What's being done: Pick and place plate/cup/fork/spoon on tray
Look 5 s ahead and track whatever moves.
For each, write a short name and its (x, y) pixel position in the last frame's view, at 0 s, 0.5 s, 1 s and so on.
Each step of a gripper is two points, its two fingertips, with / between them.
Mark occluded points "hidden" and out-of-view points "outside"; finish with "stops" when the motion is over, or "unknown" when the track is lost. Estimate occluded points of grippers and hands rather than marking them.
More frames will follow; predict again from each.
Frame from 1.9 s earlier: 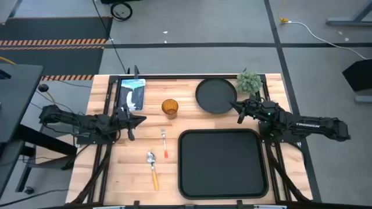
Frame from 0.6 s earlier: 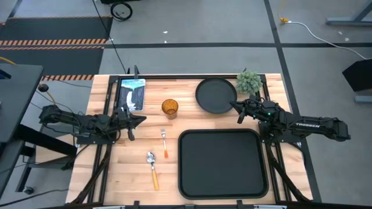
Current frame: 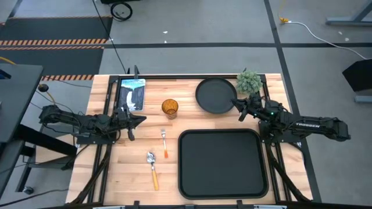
right gripper: (231, 100)/(231, 101) (227, 95)/(227, 96) (206, 107)/(206, 109) (187, 112)/(187, 116) (176, 109)/(176, 117) (174, 107)/(174, 116) (173, 107)/(174, 116) (173, 108)/(175, 117) (174, 109)/(176, 114) (176, 108)/(177, 111) (179, 109)/(181, 111)

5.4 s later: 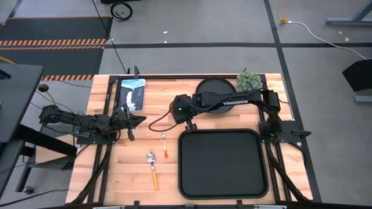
amber cup: (179, 109) hidden (228, 132) (245, 139) (249, 137) (253, 135) stops
black round plate: (216, 95) (216, 95) (216, 95) (216, 95) (216, 95) (216, 95) (216, 95) (216, 95) (216, 95) (216, 95) (217, 104)
right gripper: (183, 110)/(184, 112) (203, 120)/(204, 122) (231, 132)/(233, 134) (248, 140)/(250, 142) (252, 139)/(254, 141) (255, 137)/(258, 139) (244, 128)/(248, 133) (230, 118)/(234, 125) (216, 108)/(218, 116) (216, 108)/(217, 114) (219, 119)/(220, 122)

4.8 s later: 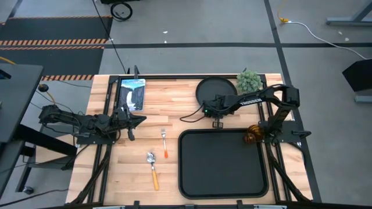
black round plate: (217, 95) (217, 117) (217, 139) (224, 162) (236, 169) (240, 170) stops
left gripper: (146, 118)/(146, 117) (146, 118)/(146, 117) (146, 118)/(146, 117) (146, 118)/(146, 117) (146, 118)/(146, 117) (146, 118)/(146, 117) (146, 118)/(146, 117) (146, 118)/(146, 117) (146, 118)/(146, 117) (147, 121)/(147, 120) (154, 139)/(154, 137)
right gripper: (217, 110)/(217, 113) (223, 133)/(223, 136) (228, 157)/(230, 159) (241, 178)/(243, 180) (254, 184)/(257, 187) (245, 182)/(249, 186) (231, 177)/(236, 183) (197, 146)/(200, 153) (199, 121)/(200, 127) (214, 118)/(213, 123) (216, 119)/(216, 124)

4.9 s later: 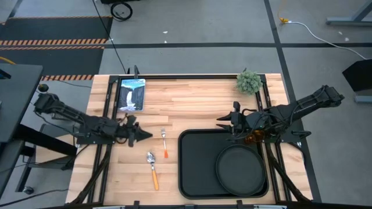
fork with orange handle: (164, 143) (164, 143) (164, 143) (164, 143) (164, 143) hidden hidden hidden hidden hidden (181, 149)
left gripper: (153, 136)/(153, 135) (156, 150)/(159, 144) (158, 149)/(164, 143) (158, 147)/(167, 144) (159, 146)/(169, 145) (160, 147)/(169, 147) (161, 148)/(169, 149) (162, 149)/(169, 150) (164, 150)/(167, 150) (166, 149)/(168, 150) (175, 153)/(177, 154)
right gripper: (216, 120)/(216, 124) (216, 119)/(216, 124) (217, 119)/(217, 124) (214, 123)/(214, 129) (214, 129)/(214, 135) stops

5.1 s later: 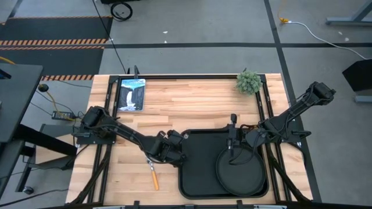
fork with orange handle: (181, 149) (195, 161) (202, 173) (201, 171) (199, 165) (199, 164) (200, 163) (203, 165) (204, 168) (204, 173) (204, 174)
left gripper: (177, 154)/(180, 156) (191, 166)/(193, 167) (199, 179)/(202, 180) (199, 177)/(202, 178) (196, 172)/(199, 172) (197, 171)/(199, 172) (198, 170)/(201, 171) (200, 172)/(203, 173) (201, 175)/(204, 176) (202, 180)/(205, 180) (201, 181)/(206, 181)
right gripper: (213, 130)/(213, 137) (215, 132)/(215, 140) (223, 146)/(223, 155) (225, 152)/(226, 160) (226, 155)/(227, 162) stops

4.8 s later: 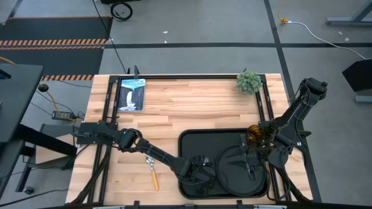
left gripper: (202, 180)/(205, 181) (199, 182)/(209, 182) (198, 183)/(211, 184) (198, 183)/(214, 184) (198, 183)/(219, 185) (200, 182)/(223, 185) (203, 181)/(228, 184) (207, 178)/(233, 179) stops
right gripper: (226, 156)/(227, 163) (226, 156)/(227, 163) (230, 157)/(231, 164) (233, 158)/(233, 165) stops

